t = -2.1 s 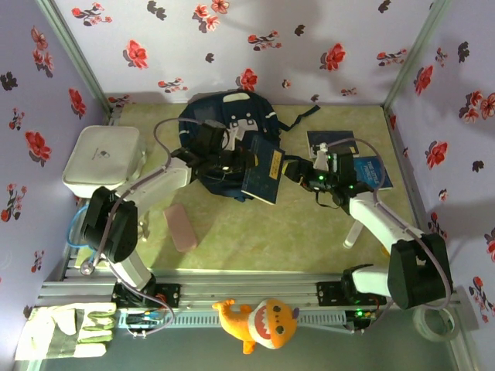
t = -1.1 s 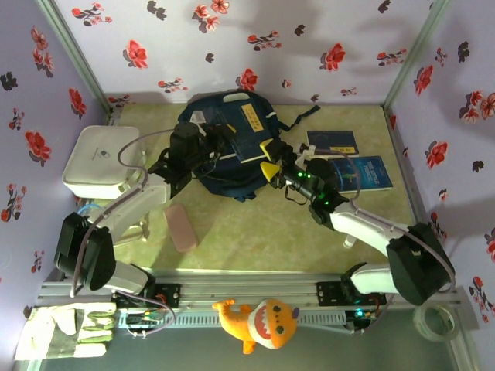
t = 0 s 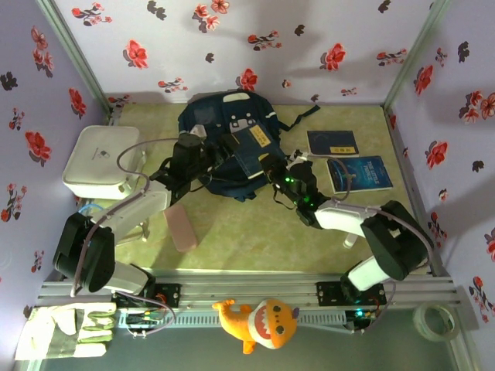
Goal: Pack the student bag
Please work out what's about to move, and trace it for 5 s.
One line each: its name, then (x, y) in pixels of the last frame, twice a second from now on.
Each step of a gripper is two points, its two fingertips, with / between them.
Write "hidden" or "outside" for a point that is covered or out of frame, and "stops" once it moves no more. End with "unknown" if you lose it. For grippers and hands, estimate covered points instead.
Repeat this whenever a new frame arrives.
navy blue backpack: (230, 144) (230, 144) (230, 144) (230, 144) (230, 144) (231, 144) (236, 147) (241, 150) (242, 153) (239, 156) (235, 156)
dark blue book with yellow label: (256, 150) (273, 158) (290, 167) (297, 175) (296, 173) (304, 170) (304, 170) (281, 169) (267, 153) hidden hidden
robot's left gripper: (222, 154)/(235, 141) (215, 149)/(240, 156) (228, 158)/(242, 172) (231, 158)/(239, 170) (234, 161)/(239, 169) (239, 163)/(240, 164) (247, 137)/(247, 137) (247, 134)/(248, 134) (244, 132)/(244, 132) (238, 130)/(239, 130) (234, 127)/(234, 127)
robot's right gripper: (262, 157)/(262, 158) (294, 163)/(295, 164) (309, 169)/(310, 171) (300, 179)/(302, 181) (299, 178)/(300, 179) (309, 176)/(310, 177) (311, 179)/(312, 180) (289, 175)/(290, 176) (262, 149)/(263, 150) (244, 141)/(245, 142) (242, 141)/(246, 150)

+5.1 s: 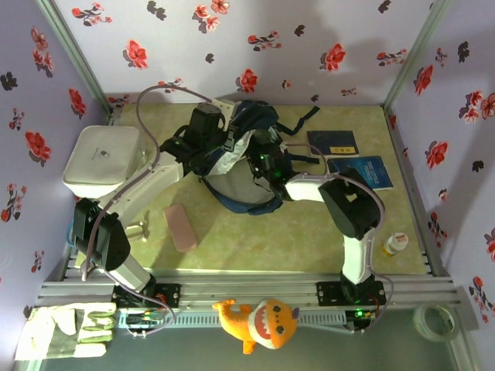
navy blue backpack: (234, 156) (219, 155) (210, 158) stops
blue Little Prince book: (360, 174) (360, 174) (360, 174) (360, 174) (348, 178) (319, 192) (306, 199) stops
robot's left gripper: (232, 127)/(232, 127) (213, 146)/(215, 147) (200, 139)/(226, 148) (198, 134)/(225, 141) (201, 135)/(228, 142) (214, 138)/(239, 146) (257, 149)/(278, 160) (279, 175)/(292, 180) (281, 190)/(291, 193) (283, 192)/(292, 195) (285, 191)/(293, 193)
robot's right gripper: (246, 145)/(250, 155) (272, 152)/(286, 167) (322, 153)/(340, 169) (319, 152)/(337, 166) (313, 160)/(329, 174) (272, 192)/(290, 204) (312, 182)/(328, 198) (319, 202)/(328, 210) (319, 208)/(325, 213) stops

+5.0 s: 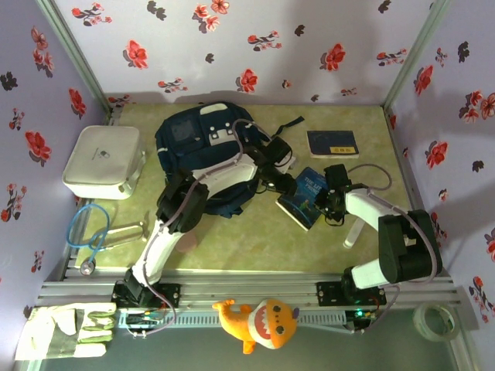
blue Little Prince book: (306, 198) (308, 196) (309, 195) (271, 158) (242, 132) (235, 122) (235, 125) (238, 132) (252, 146) (274, 160) (298, 175)
robot's left gripper: (285, 191)/(293, 193) (291, 192)/(296, 193) (292, 193)/(294, 193) (259, 162)/(261, 162) (229, 140)/(231, 139) (230, 133)/(231, 132) (228, 139)/(229, 138) (226, 141)/(227, 140) (212, 160)/(235, 153) (209, 166)/(231, 177) (216, 177)/(227, 187)
robot's right gripper: (318, 207)/(323, 211) (317, 206)/(322, 209) (316, 204)/(324, 210) (307, 182)/(320, 196) (280, 165)/(288, 182) (254, 143)/(254, 160) (246, 136)/(244, 149) (245, 141)/(244, 147) (257, 156)/(257, 158) (294, 167)/(296, 169) (301, 183)/(303, 184)

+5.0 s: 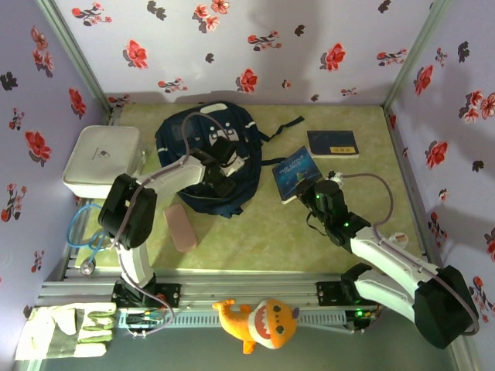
navy blue backpack: (210, 158) (214, 158) (217, 159) (221, 160) (227, 162) (227, 162) (227, 162) (226, 163) (224, 164) stops
blue Little Prince book: (298, 175) (294, 173) (290, 171) (282, 169) (254, 164) (234, 152) hidden hidden (233, 151) hidden hidden
robot's left gripper: (216, 178)/(227, 188) (222, 178)/(223, 179) (223, 152)/(223, 152) (225, 139)/(226, 139) (227, 137)/(228, 137) (228, 136)/(228, 136) (228, 137)/(228, 137) (228, 136)/(228, 137) (223, 153)/(231, 156) (199, 157)/(224, 164) (185, 162)/(213, 167)
robot's right gripper: (301, 183)/(303, 184) (302, 181)/(303, 183) (307, 183)/(309, 184) (291, 181)/(292, 183) (262, 169)/(263, 170) (245, 160)/(245, 162) (230, 151)/(231, 156) (240, 153)/(242, 164) (279, 168)/(286, 182) (308, 157)/(323, 174) (301, 129)/(317, 141)

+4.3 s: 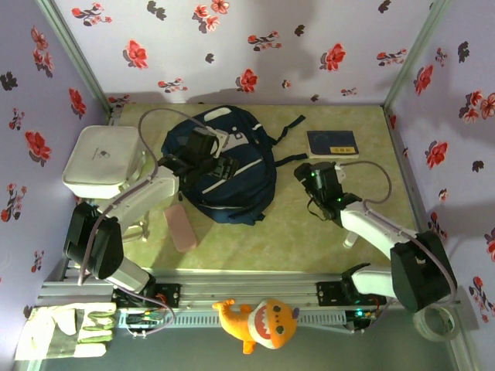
navy book with yellow label: (333, 144) (332, 145) (332, 146) (330, 155) (325, 179) (320, 202) stops
robot's left gripper: (210, 155)/(232, 163) (187, 159)/(215, 164) (185, 162)/(213, 167) (185, 162)/(212, 166) (198, 157)/(224, 159) (237, 156)/(261, 160) (281, 181)/(303, 187) (290, 198)/(308, 198) (295, 203)/(309, 201) (297, 204)/(306, 202) (300, 200)/(306, 199)
robot's right gripper: (302, 170)/(315, 187) (304, 134)/(320, 147) (299, 132)/(315, 143) (303, 152)/(319, 165) (297, 192)/(313, 205) (304, 201)/(323, 214) (330, 198)/(343, 208) (331, 208)/(339, 213) (329, 208)/(335, 212) stops

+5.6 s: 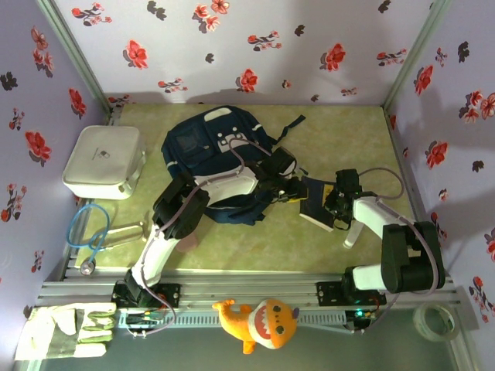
navy book with yellow label: (319, 202) (324, 199) (315, 196) (294, 181) (269, 162) (244, 143) (242, 136) (240, 129) (237, 122) (252, 135) (282, 145)
robot's left gripper: (301, 199)/(306, 198) (309, 192)/(311, 191) (302, 200)/(311, 197) (301, 202)/(302, 202) (285, 169)/(287, 169) (238, 154)/(240, 153) (234, 142)/(235, 141) (235, 139)/(236, 138) (235, 138)/(236, 137) (223, 155)/(234, 145) (213, 169)/(239, 172)
robot's right gripper: (330, 207)/(333, 210) (331, 206)/(333, 208) (329, 204)/(331, 206) (328, 204)/(331, 206) (317, 186)/(328, 199) (277, 168)/(284, 185) (256, 146)/(256, 161) (248, 137)/(247, 149) (247, 134)/(246, 140) (257, 144)/(258, 146) (295, 157)/(296, 159)

